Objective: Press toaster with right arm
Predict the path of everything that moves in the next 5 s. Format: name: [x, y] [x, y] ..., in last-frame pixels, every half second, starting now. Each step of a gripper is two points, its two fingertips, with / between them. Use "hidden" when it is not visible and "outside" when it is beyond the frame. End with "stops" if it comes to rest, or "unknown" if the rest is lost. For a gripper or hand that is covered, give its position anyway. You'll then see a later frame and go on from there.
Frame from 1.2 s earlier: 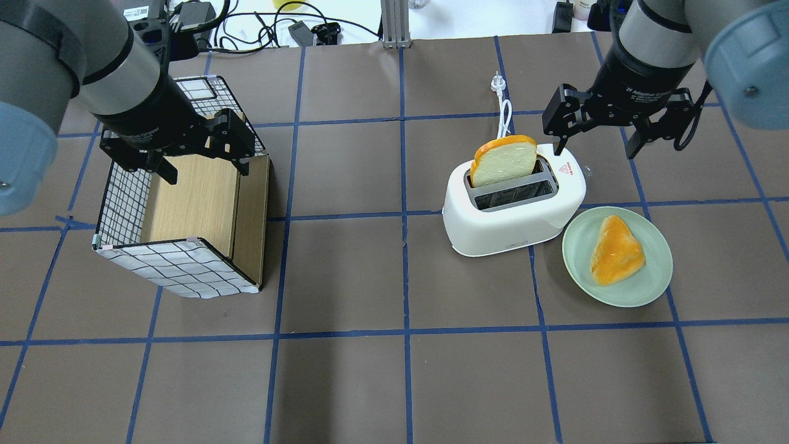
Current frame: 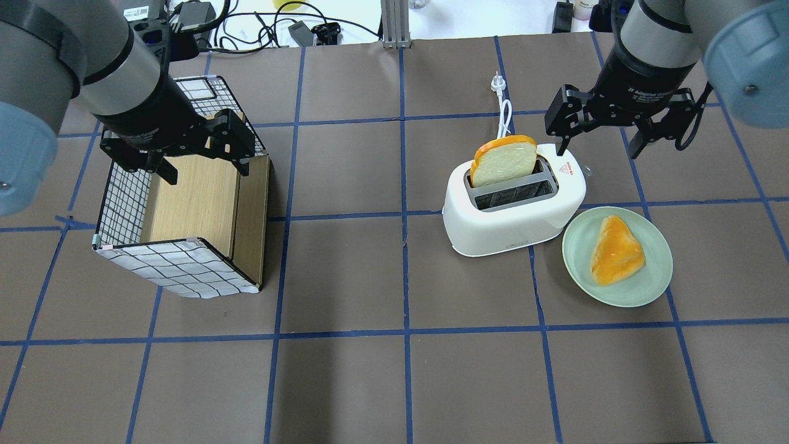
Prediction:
robot's right gripper: [562, 150]/[627, 153] [562, 149]/[627, 153] [563, 148]/[629, 152] [595, 140]/[635, 143] [622, 142]/[623, 142] [613, 143]/[613, 143] [596, 158]/[596, 158] [589, 172]/[590, 172] [588, 177]/[588, 177] stops

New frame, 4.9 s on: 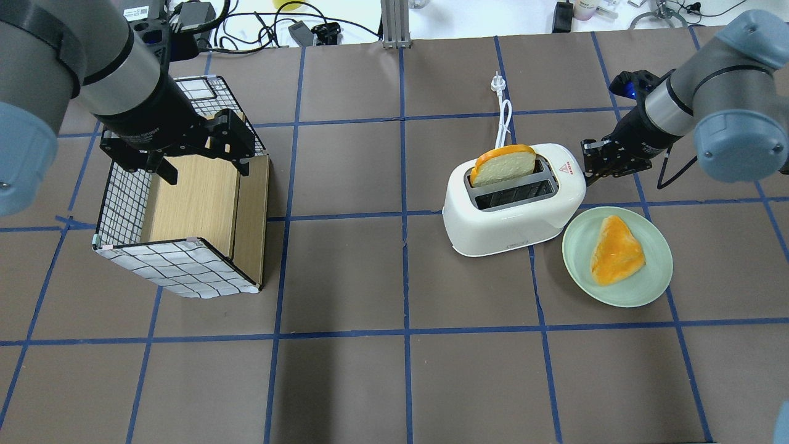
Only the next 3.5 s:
robot's right gripper: [584, 180]/[584, 180] [583, 181]/[583, 182] [582, 182]/[582, 182] [585, 171]/[597, 174] [602, 152]/[648, 159] [610, 134]/[668, 142] [570, 130]/[632, 137] [553, 133]/[618, 139]

